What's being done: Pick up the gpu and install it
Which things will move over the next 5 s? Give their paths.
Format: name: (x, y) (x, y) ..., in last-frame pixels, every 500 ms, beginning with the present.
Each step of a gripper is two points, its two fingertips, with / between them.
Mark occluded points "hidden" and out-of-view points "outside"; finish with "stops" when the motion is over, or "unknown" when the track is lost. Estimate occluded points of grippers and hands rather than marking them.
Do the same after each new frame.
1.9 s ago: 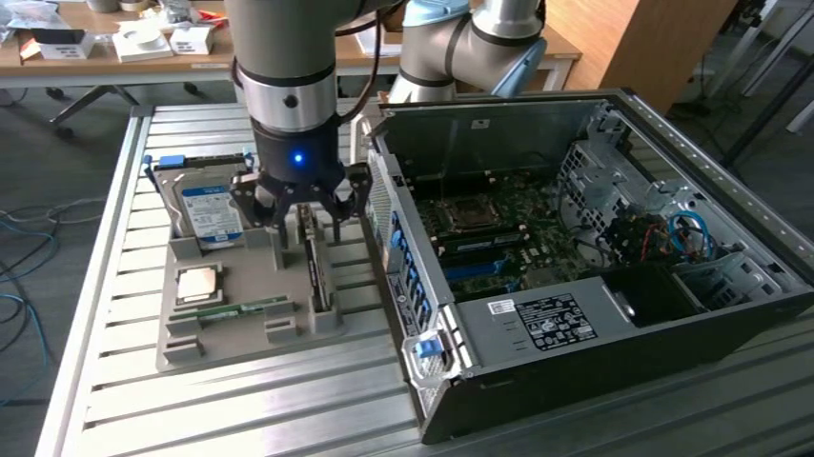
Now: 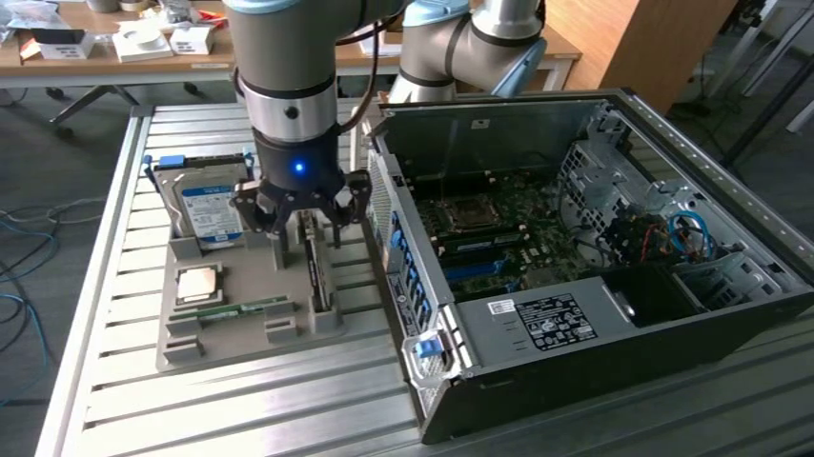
gripper: (337, 244)/(292, 249) (337, 248)/(292, 253) (338, 251)/(293, 257) (338, 254)/(293, 259) (338, 256)/(294, 261) stops

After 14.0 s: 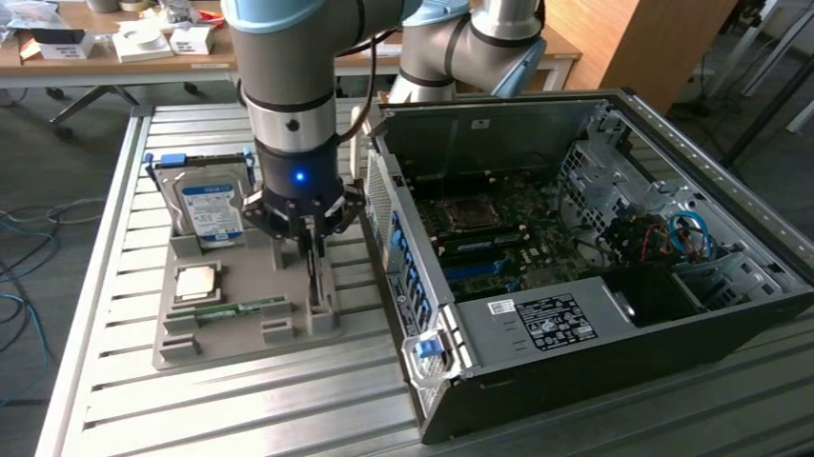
black graphics card: (310, 250) (309, 244) (309, 237) (308, 230) (307, 223) (307, 215) (307, 208) (306, 201) (305, 194) (305, 188) (305, 182)
gripper: (322, 252)/(308, 253) (321, 246)/(307, 247) (321, 239)/(307, 241) (320, 232)/(306, 234) (320, 225)/(305, 227) (319, 218)/(304, 219) (318, 211)/(303, 212) (318, 204)/(302, 206) (317, 198)/(301, 199) (317, 192)/(301, 193) (316, 186)/(300, 187)

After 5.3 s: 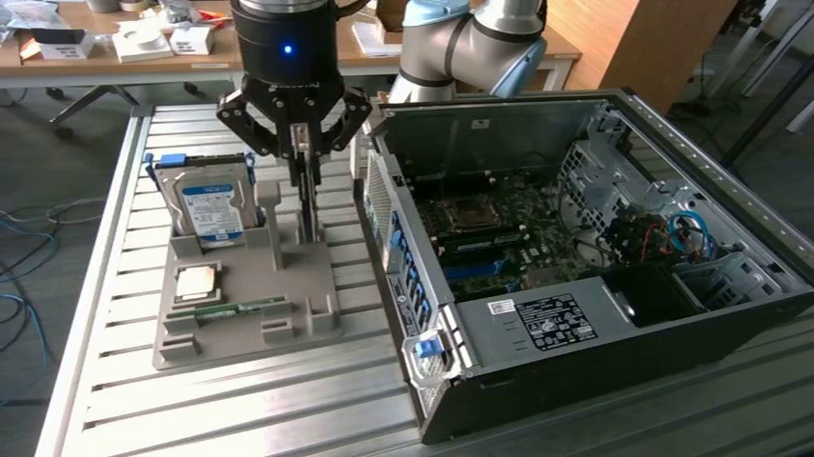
black graphics card: (304, 178) (304, 171) (303, 165) (303, 157) (302, 151) (302, 144) (302, 137) (301, 132) (301, 130) (304, 128) (314, 128)
gripper: (316, 182)/(299, 183) (315, 175)/(298, 176) (315, 168)/(298, 169) (314, 161)/(297, 162) (313, 154)/(296, 155) (313, 146)/(295, 147) (312, 140)/(294, 141) (312, 137)/(294, 138) stops

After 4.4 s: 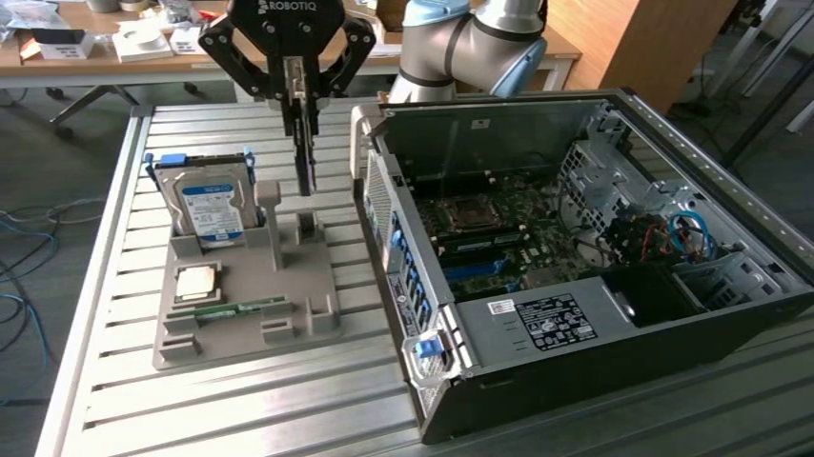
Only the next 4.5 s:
black graphics card: (301, 128) (312, 128) (322, 127) (333, 126) (343, 126) (357, 125) (373, 124) (389, 123) (405, 123) (420, 122)
gripper: (312, 133)/(293, 134) (313, 133)/(294, 134) (322, 132)/(303, 133) (335, 131)/(317, 132) (349, 130)/(331, 131) (363, 128)/(346, 129) (378, 127)/(361, 128) (393, 126)/(376, 127) (407, 124)/(390, 125) (421, 123)/(405, 124)

